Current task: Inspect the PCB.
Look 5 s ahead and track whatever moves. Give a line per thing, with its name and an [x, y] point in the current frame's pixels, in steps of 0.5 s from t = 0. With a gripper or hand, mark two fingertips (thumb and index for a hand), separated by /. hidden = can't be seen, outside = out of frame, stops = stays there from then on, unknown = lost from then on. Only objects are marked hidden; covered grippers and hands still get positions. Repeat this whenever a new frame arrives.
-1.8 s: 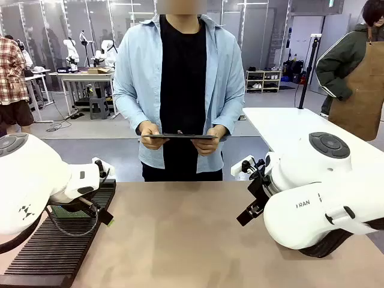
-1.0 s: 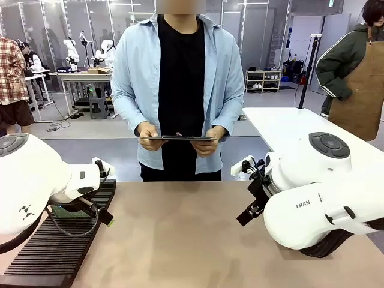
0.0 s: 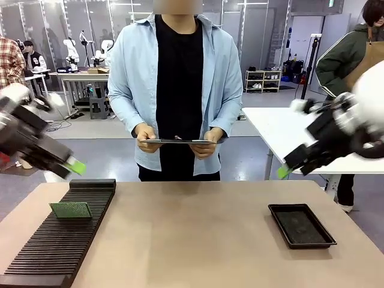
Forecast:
robot's left gripper: [80, 170]/[67, 174] outside outside outside outside [6, 177]/outside [35, 183]/[27, 155] [35, 180]/[26, 152] [46, 195]/[54, 168] [51, 200]/[62, 176] [55, 215]/[67, 192]
robot's right gripper: [304, 173]/[283, 173] outside/[383, 151] outside outside stops

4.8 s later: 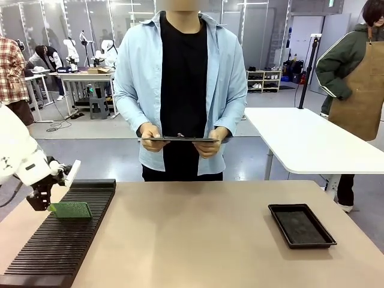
green circuit board: [71, 211] [71, 211] [71, 211] [71, 210] [69, 200] [67, 182] [75, 175] [85, 176] [100, 173] [115, 169] [119, 172]
clipboard with paper: [180, 139] [181, 140] [181, 140] [181, 140] [181, 140] [182, 139] [184, 137] [186, 136] [187, 136] stops
red pen: [180, 135] [181, 135] [181, 136] [182, 135] [181, 135] [182, 134] [184, 133] [186, 132] [187, 133] [188, 134] [190, 135]
hand on the left: [157, 137]/[170, 142] [158, 137]/[170, 142] [159, 137]/[170, 142] [159, 137]/[171, 142] [159, 137]/[171, 141] [159, 136]/[171, 141] [158, 135]/[171, 140] [159, 134]/[170, 139] [161, 131]/[169, 139] [163, 129]/[168, 140] [164, 130]/[169, 141]
hand on the right: [210, 137]/[193, 142] [210, 137]/[194, 143] [211, 137]/[194, 143] [211, 137]/[195, 143] [211, 137]/[195, 143] [212, 136]/[195, 142] [212, 135]/[196, 141] [205, 132]/[196, 139] [204, 132]/[199, 141] [203, 132]/[203, 142] [205, 133]/[207, 144]
robot's left gripper: [53, 209]/[65, 186] [56, 219]/[67, 198] [58, 218]/[66, 203] [60, 215]/[63, 210] [59, 209]/[59, 209] [48, 182]/[48, 181] [74, 188]/[74, 188] [86, 190]/[86, 190] [97, 182]/[97, 182] [115, 178]/[116, 178] [121, 180]/[121, 181]

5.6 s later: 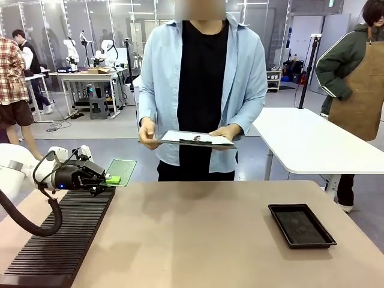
green circuit board: [119, 173] [119, 173] [119, 173] [119, 173] [121, 171] [130, 159] [132, 128] [172, 109] [190, 118] [193, 115] [196, 112]
clipboard with paper: [197, 139] [199, 140] [200, 142] [194, 142] [190, 144] [194, 147] [193, 147] [189, 141] [192, 141] stops
red pen: [197, 138] [199, 138] [201, 141] [195, 140] [190, 142] [194, 146] [193, 145] [189, 139] [193, 140] stops
hand on the left: [151, 134]/[160, 143] [133, 147]/[140, 152] [115, 159]/[113, 166] [115, 162]/[112, 167] [117, 160]/[114, 165] [128, 148]/[124, 154] [137, 124]/[136, 131] [161, 103]/[163, 109] [179, 113]/[183, 119] [183, 110]/[186, 116] [187, 107]/[190, 113]
hand on the right: [211, 134]/[212, 146] [210, 134]/[213, 144] [206, 134]/[213, 143] [200, 134]/[208, 142] [201, 135]/[206, 144] [207, 139]/[212, 148] [208, 139]/[213, 148] [205, 134]/[211, 147] stops
robot's left gripper: [121, 182]/[121, 182] [121, 182]/[121, 182] [121, 182]/[121, 182] [121, 182]/[121, 182] [119, 178]/[121, 185] [115, 173]/[119, 190] [114, 171]/[118, 191] [113, 172]/[117, 191] [113, 172]/[118, 191] [113, 171]/[117, 190] [72, 158]/[76, 178]

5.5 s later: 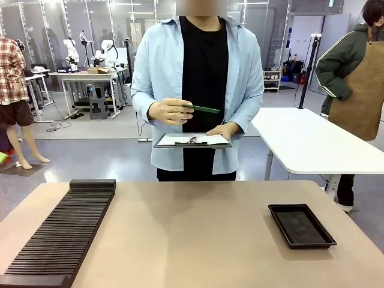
green circuit board: [200, 109] [212, 106] [223, 103] [222, 114] [217, 124] [212, 132] [217, 134] [221, 135] [225, 137] [229, 139] [229, 139]
clipboard with paper: [193, 140] [198, 140] [204, 140] [204, 142] [205, 143] [204, 143] [209, 146] [212, 148] [214, 149] stops
red pen: [193, 139] [198, 139] [204, 139] [204, 141] [204, 141] [204, 142] [209, 145] [212, 146] [214, 147] stops
hand on the left: [191, 104]/[193, 110] [199, 103]/[204, 104] [208, 101]/[215, 98] [209, 113]/[213, 114] [208, 123]/[210, 128] [203, 128]/[203, 134] [208, 130]/[208, 136] [212, 132]/[213, 138] [215, 133]/[217, 139] [218, 135]/[220, 141] [219, 136]/[221, 141]
hand on the right: [208, 133]/[212, 145] [211, 133]/[216, 145] [215, 133]/[219, 144] [215, 136]/[218, 147] [214, 136]/[215, 148] [214, 137]/[216, 149] [219, 139]/[222, 150] [222, 140]/[225, 151] [225, 141]/[227, 151] stops
robot's left gripper: [5, 161]/outside outside stops
robot's right gripper: outside outside outside outside outside outside [335, 162]/[340, 122] [286, 166]/[285, 129] [251, 164]/[250, 128] [229, 155]/[231, 121] [217, 146]/[217, 136]

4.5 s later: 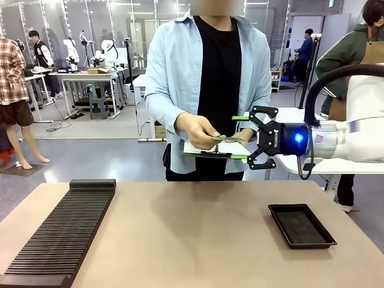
green circuit board: [229, 139] [229, 139] [230, 140] [231, 140] [231, 140] [231, 140] [231, 140] [231, 140] [241, 145] [257, 153] [303, 180]
clipboard with paper: [217, 150] [217, 150] [218, 151] [218, 151] [217, 151] [215, 151] [213, 151] [209, 150] [205, 149] [202, 148] [193, 141]
red pen: [217, 148] [217, 148] [218, 149] [218, 150] [218, 150] [216, 150] [213, 149] [209, 149] [204, 147] [200, 146] [184, 131]
hand on the left: [218, 135]/[220, 141] [219, 136]/[221, 141] [216, 137]/[219, 143] [215, 139]/[219, 145] [216, 139]/[220, 145] [216, 139]/[220, 145] [220, 130]/[222, 153] [213, 121]/[217, 156] [206, 127]/[206, 152] [204, 141]/[196, 148] [188, 130]/[187, 135]
hand on the right: [227, 142]/[230, 152] [227, 142]/[230, 152] [228, 142]/[231, 153] [229, 142]/[231, 153] [228, 142]/[230, 153] [227, 142]/[229, 153] [223, 141]/[226, 152] [216, 139]/[222, 150] [213, 139]/[219, 149] [213, 139]/[218, 149] [212, 135]/[212, 141]
robot's right gripper: [229, 155]/[231, 121] [217, 146]/[217, 136] [216, 144]/[216, 137] [217, 141]/[217, 140] [217, 141]/[217, 140] [217, 141]/[217, 140] [217, 141]/[217, 140] [217, 141]/[217, 140] [217, 141]/[217, 140] [246, 162]/[245, 161] [301, 195]/[301, 195]

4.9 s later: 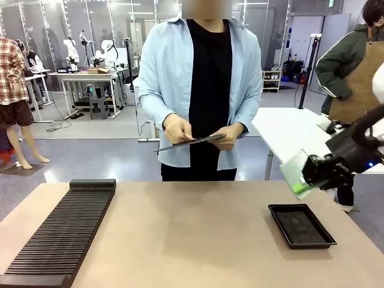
green circuit board: [300, 175] [313, 202] [311, 203] [305, 210] [297, 214] [294, 221] [293, 227] stops
clipboard with paper: [191, 142] [198, 137] [202, 135] [190, 132] [181, 130] [189, 132] [201, 134] [208, 136] [203, 138] [200, 140] [200, 142]
red pen: [187, 136] [172, 108] [183, 100] [174, 99] [168, 105] [173, 113] [180, 119] [188, 120] [188, 123] [174, 126] [152, 130]
hand on the left: [191, 138]/[188, 141] [173, 100]/[184, 109] [175, 88]/[190, 99] [165, 86]/[181, 96] [168, 88]/[173, 98] [176, 104]/[176, 112] [183, 117]/[182, 124] [191, 112]/[192, 122] [190, 114]/[191, 123] [174, 117]/[177, 127] [150, 122]/[157, 131]
hand on the right: [211, 136]/[210, 142] [217, 133]/[218, 141] [221, 131]/[221, 140] [211, 129]/[210, 137] [203, 127]/[202, 135] [205, 128]/[205, 136] [211, 129]/[211, 139] [218, 130]/[220, 141] [215, 131]/[218, 143] [209, 132]/[214, 143] [206, 133]/[213, 143]
robot's right gripper: [293, 190]/[292, 190] [309, 216]/[308, 216] [307, 218]/[306, 218] [304, 225]/[303, 225] [295, 228]/[295, 228] [297, 231]/[284, 229] [304, 227]/[288, 225] [319, 224]/[292, 221] [319, 224]/[292, 221] [319, 223]/[292, 220] [334, 205]/[306, 202]

